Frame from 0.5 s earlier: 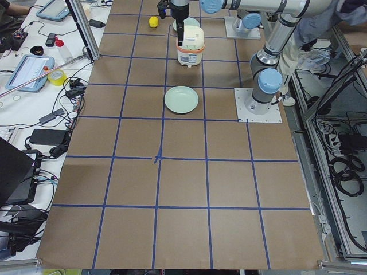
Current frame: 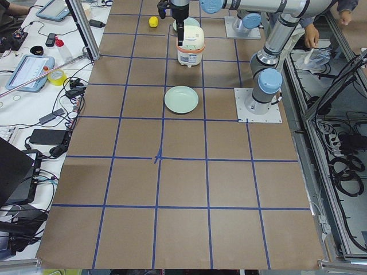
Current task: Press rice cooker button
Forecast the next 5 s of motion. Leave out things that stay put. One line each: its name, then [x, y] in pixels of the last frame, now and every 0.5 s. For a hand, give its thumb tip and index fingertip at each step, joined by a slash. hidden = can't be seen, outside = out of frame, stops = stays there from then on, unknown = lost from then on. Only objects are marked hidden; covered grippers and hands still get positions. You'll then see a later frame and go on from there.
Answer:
human hand on the left: [317, 43]/[314, 48] [322, 72]/[318, 77] [327, 102]/[323, 106] outside outside outside outside outside outside outside outside
human hand on the right: [341, 22]/[346, 25] [336, 61]/[338, 65] [332, 99]/[330, 106] outside outside outside outside outside outside outside outside

